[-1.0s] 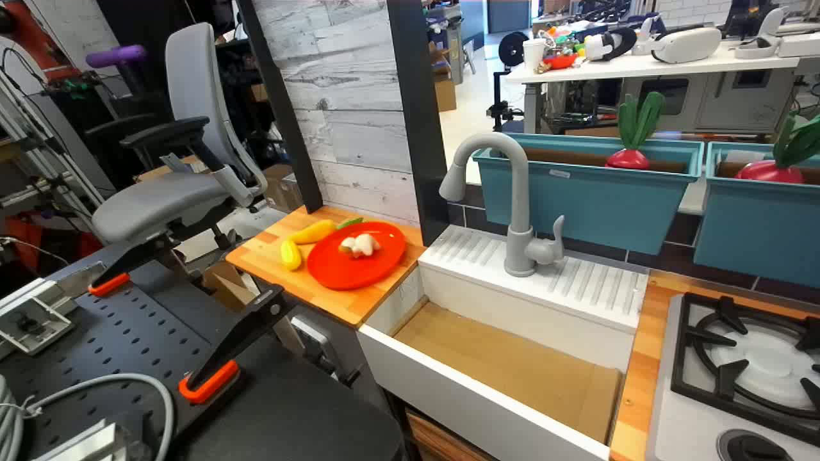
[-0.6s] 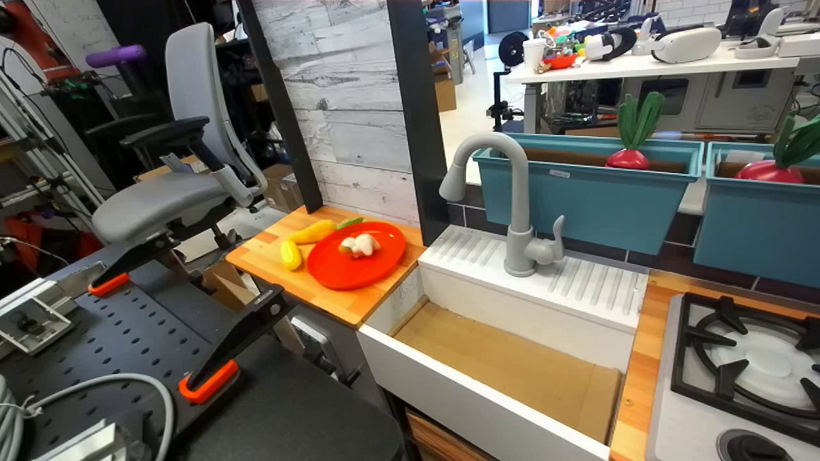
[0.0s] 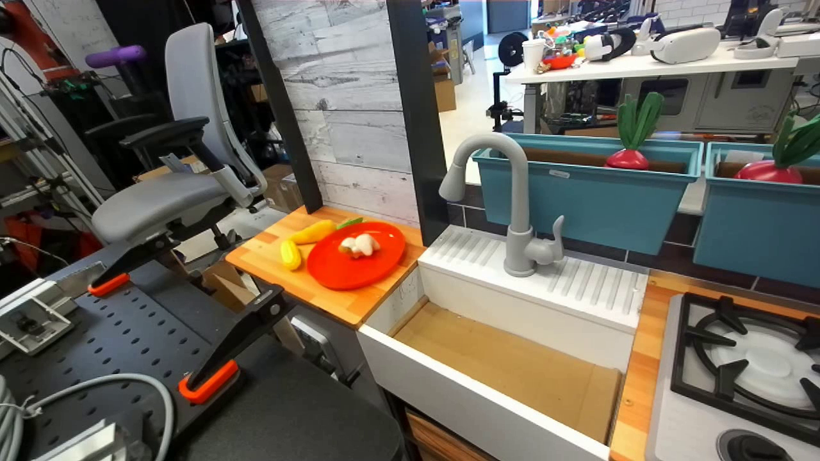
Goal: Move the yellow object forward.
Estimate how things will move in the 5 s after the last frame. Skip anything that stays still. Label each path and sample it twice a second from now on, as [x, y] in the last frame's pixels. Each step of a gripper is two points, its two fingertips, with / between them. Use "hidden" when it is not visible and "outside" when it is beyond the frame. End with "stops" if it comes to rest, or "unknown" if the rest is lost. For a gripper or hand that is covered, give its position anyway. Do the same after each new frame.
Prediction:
yellow-orange toy carrot: [320, 229] [320, 229] [320, 229] [320, 229] [320, 229] [320, 229] [320, 229] [320, 229] [305, 221] [286, 210] [267, 200]
gripper: outside outside [234, 98]/[196, 89] [264, 166]/[235, 152] [289, 196]/[268, 178] [314, 222]/[297, 204] [320, 234]/[303, 219] [320, 233]/[307, 223] [318, 230]/[315, 228] [307, 210]/[306, 209] [266, 199]/[264, 198]

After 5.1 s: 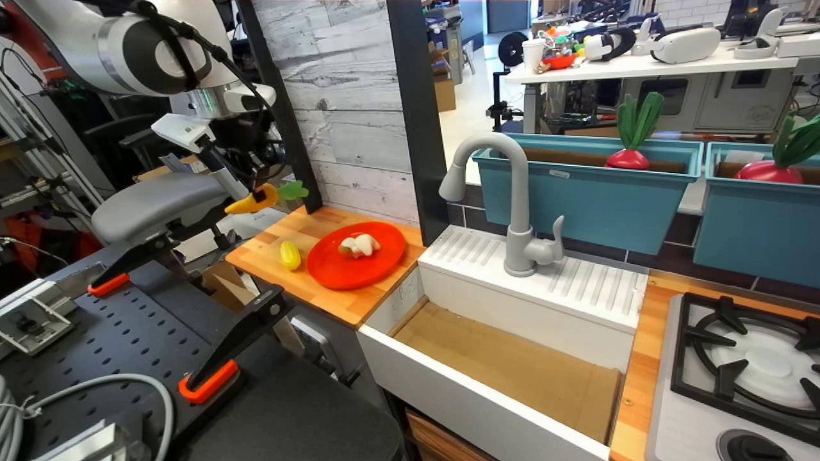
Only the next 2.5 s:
yellow-orange toy carrot: [264, 199] [257, 209] [258, 226] [260, 237] [258, 242] [258, 245]
gripper: [262, 200]/[260, 199] [254, 210]/[251, 209] [256, 228]/[254, 228] [261, 240]/[249, 237] [270, 228]/[242, 223] [249, 203]/[215, 199]

